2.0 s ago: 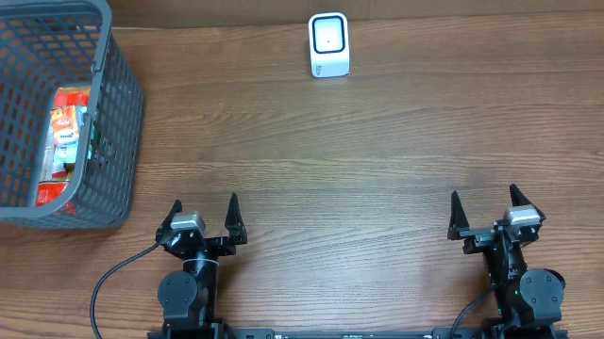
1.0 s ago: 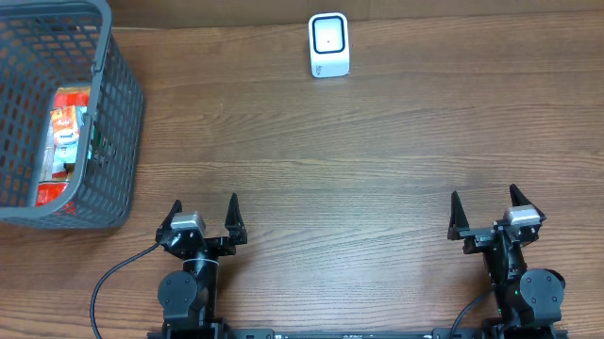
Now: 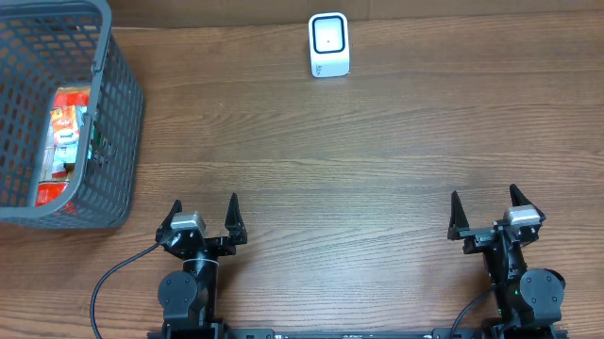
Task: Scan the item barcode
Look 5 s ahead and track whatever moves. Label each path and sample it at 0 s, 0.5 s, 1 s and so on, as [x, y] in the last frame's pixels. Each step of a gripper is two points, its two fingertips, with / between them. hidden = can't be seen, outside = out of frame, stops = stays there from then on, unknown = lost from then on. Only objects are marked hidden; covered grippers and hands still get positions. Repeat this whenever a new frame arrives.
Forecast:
robot's left gripper: [184, 202]/[231, 197] [184, 202]/[231, 197] [184, 202]/[231, 197] [184, 202]/[231, 197] [184, 202]/[231, 197] [184, 202]/[231, 197] [184, 202]/[231, 197] [184, 202]/[231, 197] [184, 202]/[231, 197] [184, 202]/[231, 197] [204, 208]/[248, 210]

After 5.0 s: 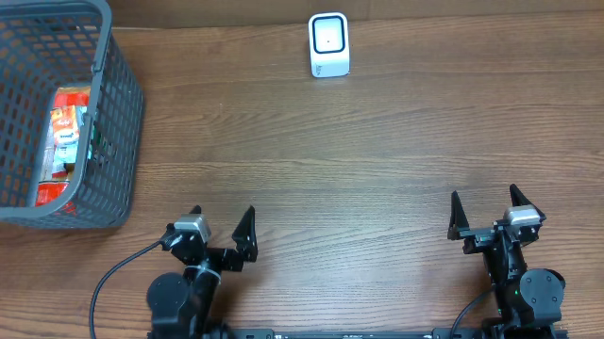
teal wipes packet: [69, 137] hidden hidden hidden hidden [69, 137] [70, 137] [70, 136] [71, 133] [70, 127] [28, 81]
robot's left gripper: [204, 208]/[248, 210] [206, 223]/[252, 225] [197, 196]/[247, 189] [185, 140]/[231, 132] [3, 86]/[70, 57] outside/[29, 95] [34, 140]/[75, 117] [59, 147]/[97, 129] [82, 150]/[107, 138] [85, 148]/[105, 139] [11, 105]/[38, 91]

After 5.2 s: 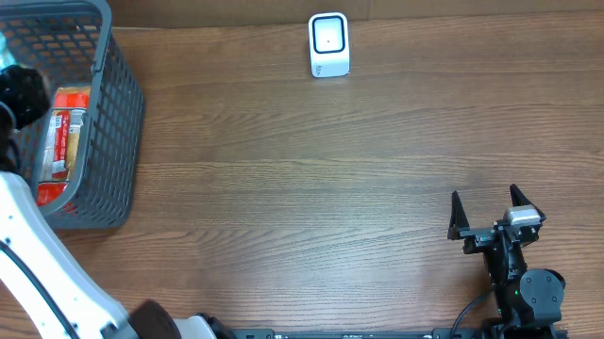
teal wipes packet: [0, 53] [126, 60] [246, 114] [346, 148] hidden hidden hidden hidden [413, 167] stops
small orange tissue pack: hidden [113, 73] hidden hidden hidden hidden hidden hidden hidden [417, 157] [417, 157]
green-lidded jar: hidden [160, 91] hidden hidden [406, 179] stops
robot's left gripper: [6, 96]/[34, 78] [138, 109]/[168, 94] [242, 135]/[272, 126] [326, 154]/[354, 151] [389, 168]/[415, 168] [396, 178]/[422, 179] [392, 182]/[431, 183] [390, 182]/[436, 187] [380, 154]/[429, 160] [388, 147]/[408, 154] [404, 152]/[413, 156]

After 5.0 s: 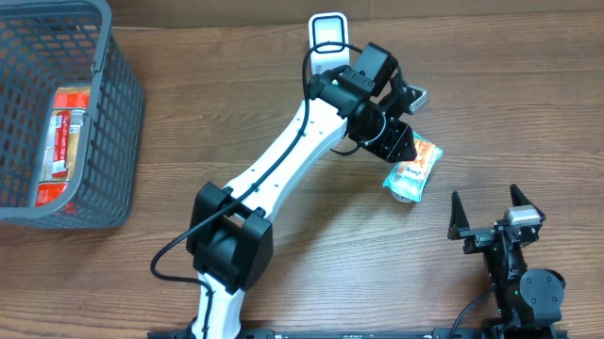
robot's left gripper: [404, 152]/[413, 156] [403, 157]/[411, 161] [404, 154]/[412, 158] [404, 151]/[413, 156] [403, 154]/[413, 159] [409, 160]/[410, 160] [405, 155]/[406, 155] [355, 145]/[355, 145] [297, 160]/[297, 160] [290, 185]/[290, 185] [294, 188]/[295, 188]

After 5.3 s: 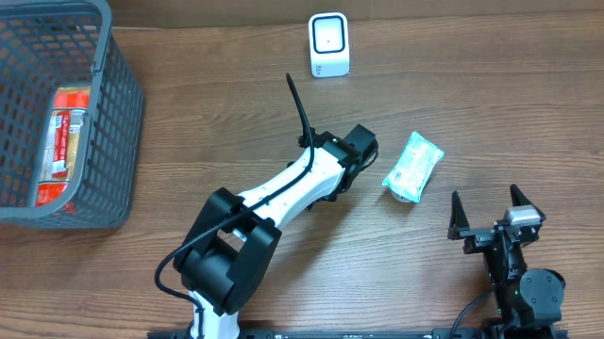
robot's left gripper: [296, 189]/[296, 189] [295, 187]/[303, 188] [299, 187]/[301, 187] [300, 183]/[306, 184] [308, 182]/[314, 183] [310, 172]/[322, 174] [291, 163]/[338, 160] [298, 195]/[330, 190] [297, 198]/[321, 193] [308, 195]/[309, 194] [309, 183]/[317, 181]

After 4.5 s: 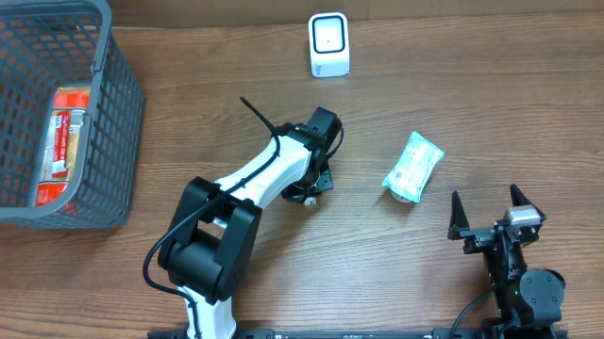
teal wipes packet: [413, 167] [413, 167] [413, 167] [413, 167] [413, 167] [413, 167] [413, 167] [413, 167] [413, 167] [405, 163] [392, 156]
robot's left gripper: [308, 195]/[309, 194] [309, 183]/[317, 181] [300, 179]/[328, 175] [296, 155]/[335, 153] [349, 137]/[384, 143] [384, 155]/[410, 163] [395, 164]/[416, 173] [394, 164]/[415, 173] [400, 164]/[415, 171] [400, 167]/[410, 171] [402, 165]/[403, 165]

